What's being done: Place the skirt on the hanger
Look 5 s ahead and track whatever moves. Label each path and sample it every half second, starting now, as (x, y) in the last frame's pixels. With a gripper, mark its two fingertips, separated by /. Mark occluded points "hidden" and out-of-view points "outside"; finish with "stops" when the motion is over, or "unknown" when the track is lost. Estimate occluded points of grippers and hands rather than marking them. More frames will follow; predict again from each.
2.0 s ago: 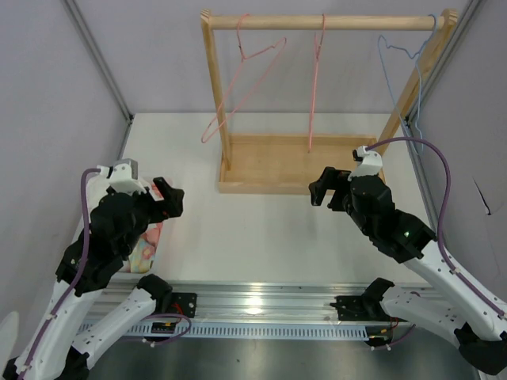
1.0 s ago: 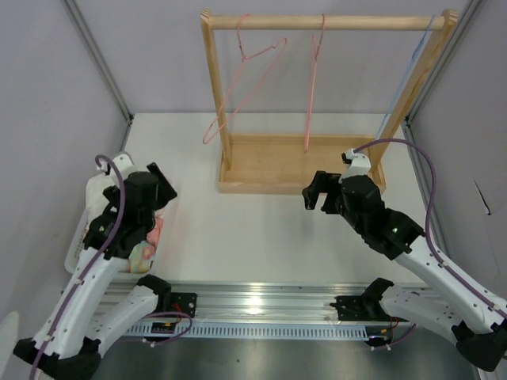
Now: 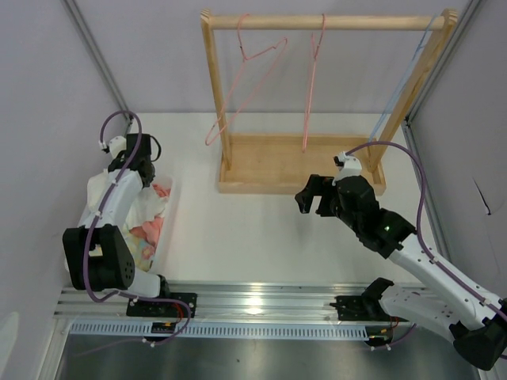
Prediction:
white ruffled skirt: (124, 199) (131, 195) (156, 191) (200, 199) (279, 210) (290, 230) (286, 236) (286, 236) (286, 236) (289, 235) (290, 234)
robot's left gripper: (133, 188)/(138, 184) (133, 171)/(133, 171) (156, 150)/(156, 150) (217, 159)/(217, 159) (276, 159)/(276, 159) (251, 232)/(251, 232) (245, 228)/(257, 234) (243, 215)/(260, 222) (248, 221)/(260, 226) (252, 222)/(252, 222) (263, 206)/(275, 212)
robot's right gripper: (297, 196)/(323, 196) (296, 195)/(323, 195) (299, 182)/(326, 183) (308, 174)/(334, 178) (315, 176)/(342, 181) (318, 194)/(344, 200) (307, 211)/(328, 213) (299, 222)/(318, 221) (303, 223)/(316, 223) (324, 220)/(324, 220) (330, 218)/(330, 218)

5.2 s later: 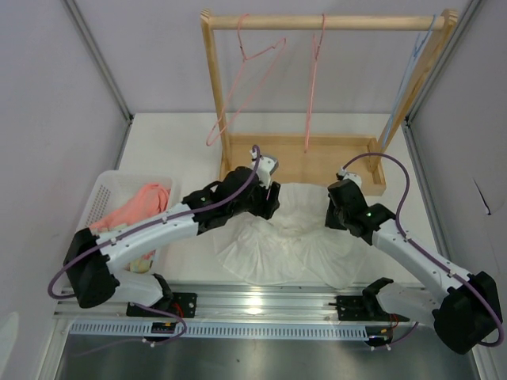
pink wire hanger: (245, 80) (245, 80) (245, 80) (245, 80) (246, 80) (248, 75) (244, 77) (243, 78) (228, 146) (246, 221) (255, 226)
robot's left gripper: (264, 196)/(279, 205) (238, 106)/(262, 113) (234, 61)/(258, 63) (238, 58)/(260, 61) (249, 61)/(262, 63) (252, 46)/(252, 46) (249, 48)/(249, 48) (248, 50)/(248, 50) (229, 121)/(229, 121) (259, 209)/(259, 209) (271, 213)/(271, 213)

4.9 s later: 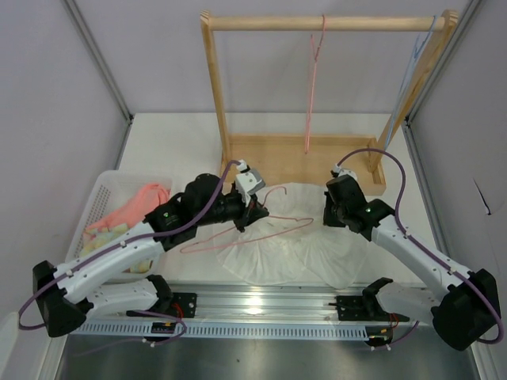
white ruffled skirt: (290, 234) (290, 234) (290, 235) (294, 237) (301, 239) stops
pink wire hanger: (253, 226) (265, 226) (279, 228) (290, 232) (293, 233) stops
robot's left gripper: (269, 213)/(269, 213) (281, 212)/(281, 212) (299, 212)/(299, 212) (311, 216)/(311, 216) (315, 216)/(315, 216) (313, 216)/(313, 216) (313, 218)/(313, 218) (312, 218)/(312, 218) (309, 219)/(313, 222) (282, 205)/(293, 211) (266, 209)/(276, 215)
robot's right gripper: (326, 218)/(326, 218) (322, 217)/(322, 217) (318, 218)/(318, 218) (317, 221)/(317, 221) (314, 227)/(321, 227) (313, 216)/(323, 216) (311, 200)/(323, 202) (309, 194)/(317, 195) (313, 193)/(313, 193) (314, 192)/(314, 192) (312, 196)/(312, 196)

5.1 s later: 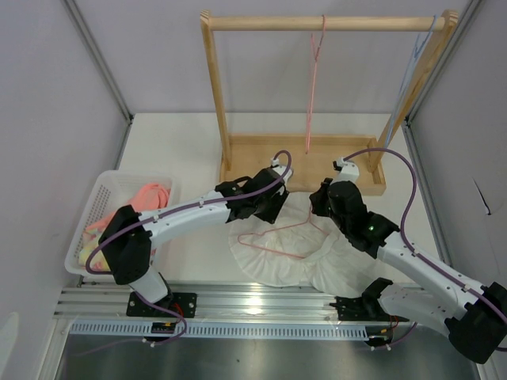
white ruffled skirt: (303, 241) (302, 241) (302, 241) (299, 241) (294, 241) (288, 244) (286, 247) stops
pink wire hanger: (294, 237) (294, 236) (296, 233) (303, 229) (303, 223) (300, 222) (296, 226) (295, 230) stops
robot's left gripper: (266, 210)/(276, 215) (271, 221)/(277, 225) (261, 224)/(261, 224) (256, 218)/(256, 218) (249, 223)/(249, 223) (250, 209)/(250, 209) (247, 212)/(247, 212) (245, 219)/(245, 219) stops
robot's right gripper: (312, 196)/(312, 196) (312, 196)/(312, 196) (318, 193)/(318, 193) (331, 186)/(331, 186) (336, 180)/(336, 180) (333, 186)/(333, 186) (328, 191)/(328, 191) (317, 202)/(328, 204) (314, 207)/(323, 210) (315, 217)/(316, 217) (318, 209)/(319, 209)

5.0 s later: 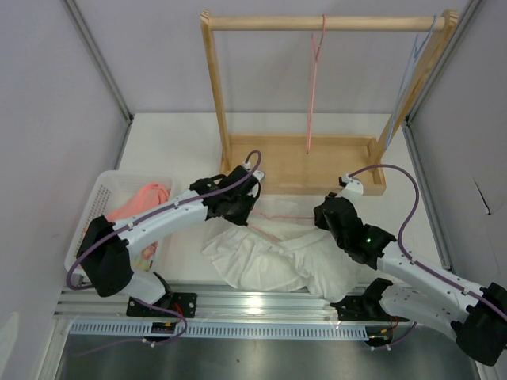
white ruffled skirt: (284, 249) (282, 246) (278, 242) (279, 241) (272, 244) (264, 245) (264, 244) (264, 242) (260, 236) (250, 232) (245, 221)
pink wire hanger: (294, 230) (289, 223) (285, 216) (281, 223) (270, 223) (267, 219) (269, 216) (270, 213) (265, 208) (256, 205) (253, 190)
robot's left gripper: (244, 221)/(244, 221) (243, 223)/(243, 223) (240, 207)/(240, 207) (247, 198)/(247, 198) (261, 202)/(261, 202) (259, 190)/(269, 199) (275, 203)/(282, 213) (289, 210)/(289, 210) (283, 203)/(283, 203) (276, 201)/(276, 201) (257, 197)/(257, 197)
robot's right gripper: (318, 209)/(319, 209) (324, 200)/(325, 200) (322, 195)/(324, 195) (315, 200)/(316, 200) (295, 189)/(296, 188) (292, 189)/(294, 189) (292, 184)/(294, 183) (294, 183)/(296, 183) (289, 183)/(311, 181) (286, 180)/(310, 174) (298, 168)/(323, 166)

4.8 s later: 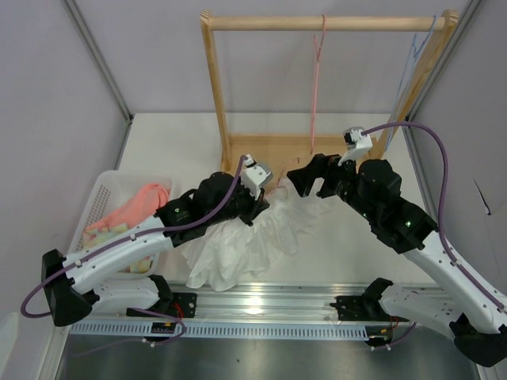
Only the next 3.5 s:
white ruffled skirt: (250, 234) (231, 193) (228, 150) (229, 124) (224, 121) (226, 126) (226, 126) (231, 127)
pink wire hanger: (259, 204) (238, 158) (231, 109) (229, 78) (223, 75) (225, 81) stops
robot's left gripper: (268, 203)/(268, 203) (241, 175)/(241, 175) (238, 102)/(238, 102) (233, 71)/(233, 71) (222, 68)/(222, 68) (227, 82)/(228, 82) (202, 91)/(225, 90) (176, 164)/(196, 165)
robot's right gripper: (290, 171)/(315, 167) (308, 174)/(332, 176) (310, 174)/(334, 176) (312, 174)/(336, 175) (312, 174)/(336, 176) (312, 177)/(336, 179) (312, 179)/(337, 181) (317, 188)/(342, 190)

